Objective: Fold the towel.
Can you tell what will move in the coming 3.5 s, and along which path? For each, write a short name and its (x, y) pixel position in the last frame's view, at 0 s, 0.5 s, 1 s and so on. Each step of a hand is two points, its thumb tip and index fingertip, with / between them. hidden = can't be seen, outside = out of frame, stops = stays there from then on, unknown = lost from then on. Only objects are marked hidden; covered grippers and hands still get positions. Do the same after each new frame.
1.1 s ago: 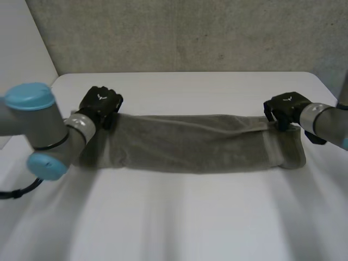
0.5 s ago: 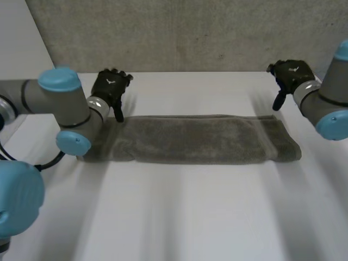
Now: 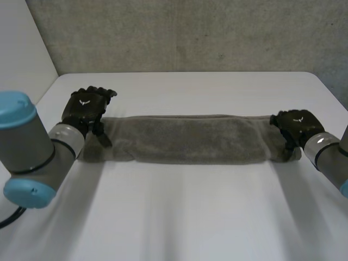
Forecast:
gray towel: (190, 139) (190, 142) (191, 144) (192, 146) (185, 145) (181, 146) (181, 148) (182, 151)
left robot hand: (110, 146)/(116, 94) (111, 150)/(117, 98) (112, 153)/(119, 101) (114, 157)/(121, 104) (117, 145)/(123, 90) (123, 133)/(130, 77) (134, 125)/(141, 64) (145, 116)/(152, 52)
right robot hand: (285, 159)/(271, 122) (267, 158)/(252, 120) (249, 157)/(232, 118) (232, 156)/(213, 116) (189, 161)/(173, 133) (176, 155)/(162, 127) (206, 129)/(196, 88) (237, 104)/(230, 49)

